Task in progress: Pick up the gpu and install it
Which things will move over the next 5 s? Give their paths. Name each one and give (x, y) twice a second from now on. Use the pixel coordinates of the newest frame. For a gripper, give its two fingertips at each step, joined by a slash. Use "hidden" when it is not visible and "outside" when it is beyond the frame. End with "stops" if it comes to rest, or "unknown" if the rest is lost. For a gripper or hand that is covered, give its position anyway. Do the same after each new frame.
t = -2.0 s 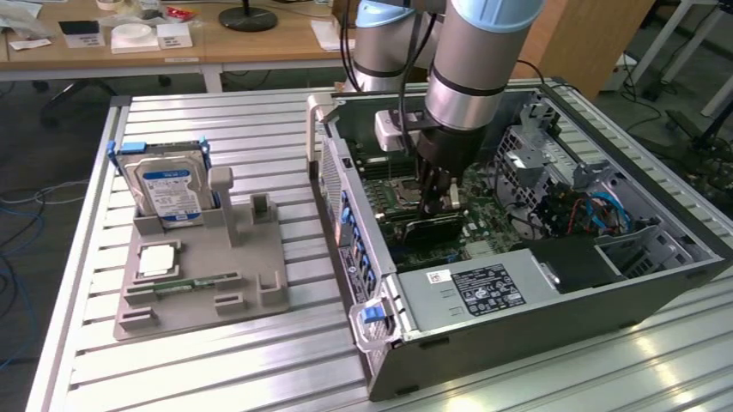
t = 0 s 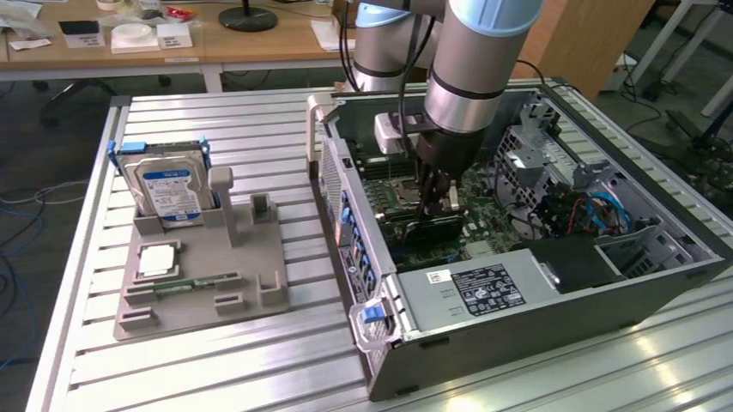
black robot gripper: (425, 221)/(427, 214) (425, 221)/(427, 214) (425, 221)/(427, 214) (425, 221)/(427, 214) (425, 220)/(427, 213) (426, 217)/(428, 211) (427, 215)/(429, 208) (428, 212)/(430, 205) (429, 208)/(431, 201) (430, 203)/(432, 196) (431, 197)/(433, 191)

